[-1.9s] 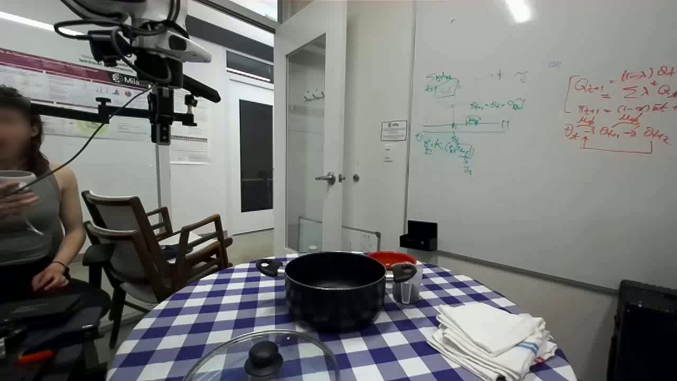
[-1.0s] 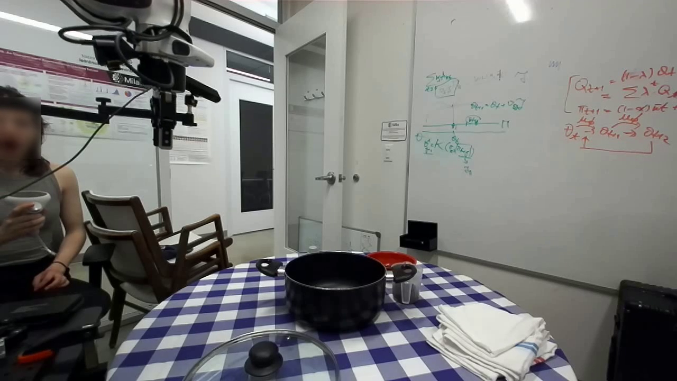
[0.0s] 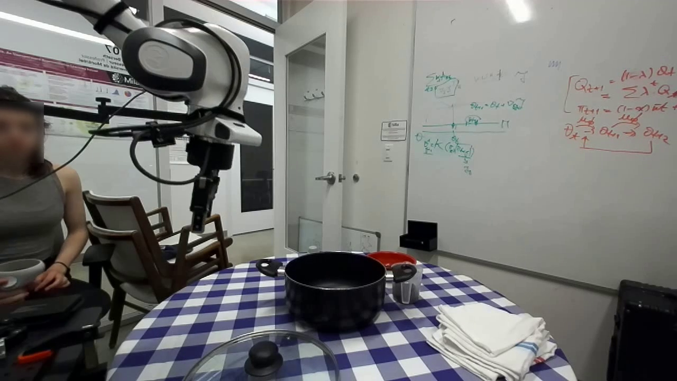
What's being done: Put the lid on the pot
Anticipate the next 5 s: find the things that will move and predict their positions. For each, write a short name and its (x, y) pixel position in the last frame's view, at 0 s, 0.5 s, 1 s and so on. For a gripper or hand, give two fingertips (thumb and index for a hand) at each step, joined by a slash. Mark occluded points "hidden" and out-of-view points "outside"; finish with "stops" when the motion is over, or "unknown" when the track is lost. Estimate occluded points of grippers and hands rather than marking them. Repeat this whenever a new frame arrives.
hand on the left: (11, 279)/(25, 291) (13, 301)/(28, 310) outside outside outside outside outside outside outside outside outside
gripper: (198, 232)/(205, 219) (206, 284)/(221, 263) (222, 316)/(236, 289) (241, 340)/(254, 309) (242, 349)/(256, 319) (241, 357)/(256, 328) (252, 358)/(267, 329) (253, 365)/(268, 336) (251, 376)/(266, 345) (253, 378)/(268, 347) (258, 371)/(267, 352)

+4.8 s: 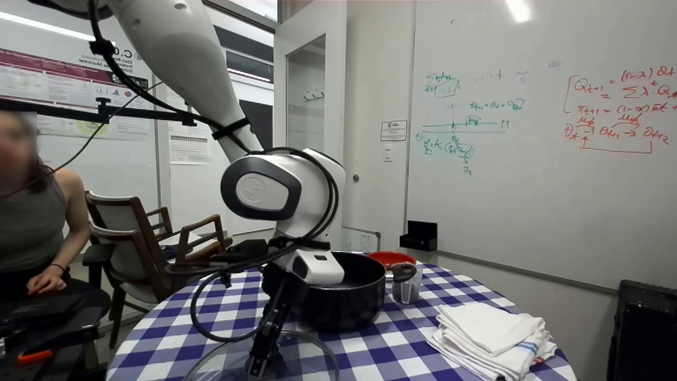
glass lid with black knob: (261, 371) (262, 371) (241, 368) (218, 341) (242, 245) (281, 198) (300, 205) (314, 224) (327, 243) (337, 255) (340, 258)
hand on the left: outside outside outside (13, 190)/(35, 204) (82, 197)/(94, 210) (144, 215)/(150, 225) (159, 235)/(165, 243) (166, 253)/(170, 261) (172, 269)/(174, 278) (166, 271)/(169, 280) (158, 271)/(161, 281)
hand on the right: (31, 284)/(27, 295) (30, 284)/(27, 295) (30, 283)/(27, 294) (31, 283)/(28, 293) (33, 281)/(31, 292) (36, 280)/(33, 290) (36, 281)/(34, 291) (41, 277)/(38, 285) (46, 273)/(42, 280) (44, 275)/(40, 282) (41, 276)/(37, 283)
gripper: (254, 377)/(266, 354) (259, 370)/(267, 353) (244, 367)/(253, 350) (212, 330)/(225, 318) (237, 222)/(246, 222) (284, 177)/(279, 179) (307, 192)/(295, 192) (322, 210)/(308, 209) (335, 233)/(321, 232) (346, 244)/(331, 244) (348, 247)/(334, 246)

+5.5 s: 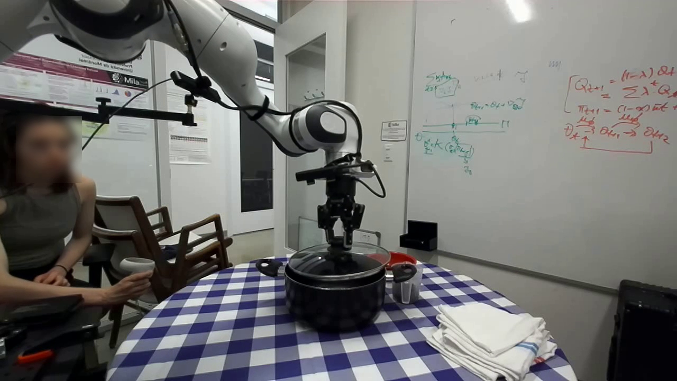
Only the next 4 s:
hand on the left: (148, 273)/(151, 282) (147, 274)/(150, 283) (146, 276)/(149, 284) (145, 278)/(148, 286) (145, 280)/(147, 288) (137, 273)/(139, 282) (122, 260)/(126, 270) outside outside
gripper: (347, 248)/(332, 247) (344, 252)/(329, 251) (343, 254)/(328, 253) (343, 254)/(328, 253) (342, 254)/(328, 252) (345, 252)/(324, 250) (345, 246)/(320, 243) (324, 209)/(301, 204) (269, 188)/(249, 185)

